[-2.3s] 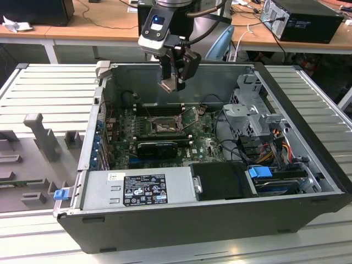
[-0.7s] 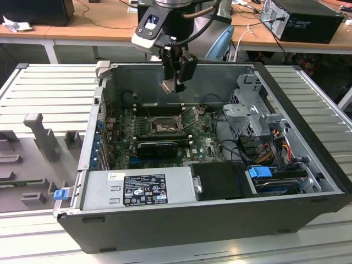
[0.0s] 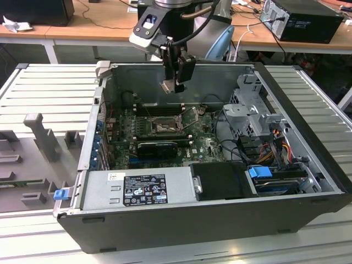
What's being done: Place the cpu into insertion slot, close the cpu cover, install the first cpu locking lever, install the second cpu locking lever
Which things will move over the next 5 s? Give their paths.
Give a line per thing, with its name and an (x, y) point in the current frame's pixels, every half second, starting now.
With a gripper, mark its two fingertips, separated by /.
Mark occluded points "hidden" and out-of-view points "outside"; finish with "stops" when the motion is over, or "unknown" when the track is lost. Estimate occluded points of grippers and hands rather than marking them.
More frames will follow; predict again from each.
silver cpu chip: (173, 85) (173, 86) (173, 86) (174, 86) (174, 86) (174, 87) (174, 87) (174, 87) (174, 88) (174, 90) (174, 93)
gripper: (178, 93)/(170, 82) (178, 93)/(171, 82) (178, 93)/(171, 82) (177, 94)/(172, 83) (177, 94)/(172, 83) (177, 95)/(173, 83) (176, 95)/(174, 83) (176, 95)/(174, 83) (176, 95)/(174, 84) (176, 98)/(174, 86) (175, 100)/(174, 89)

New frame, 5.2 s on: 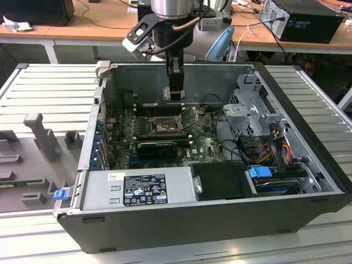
silver cpu chip: (174, 94) (174, 95) (174, 97) (174, 98) (173, 100) (173, 104) (172, 107) (172, 109) (172, 110) (171, 111) (170, 113)
gripper: (175, 101)/(174, 89) (175, 103)/(174, 91) (175, 104)/(174, 93) (175, 106)/(173, 94) (175, 108)/(173, 96) (174, 111)/(173, 99) (174, 114)/(172, 103) (174, 117)/(171, 105) (173, 118)/(171, 107) (173, 119)/(170, 107) (172, 121)/(170, 110)

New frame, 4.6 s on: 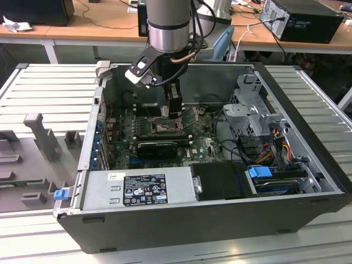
silver cpu chip: (171, 112) (170, 113) (170, 115) (169, 116) (168, 118) (167, 120) (166, 122) stops
gripper: (173, 119)/(170, 107) (172, 122)/(170, 111) (171, 123)/(169, 112) (171, 122)/(169, 111) (169, 124)/(167, 113) (167, 128)/(166, 117) (167, 130)/(165, 119) stops

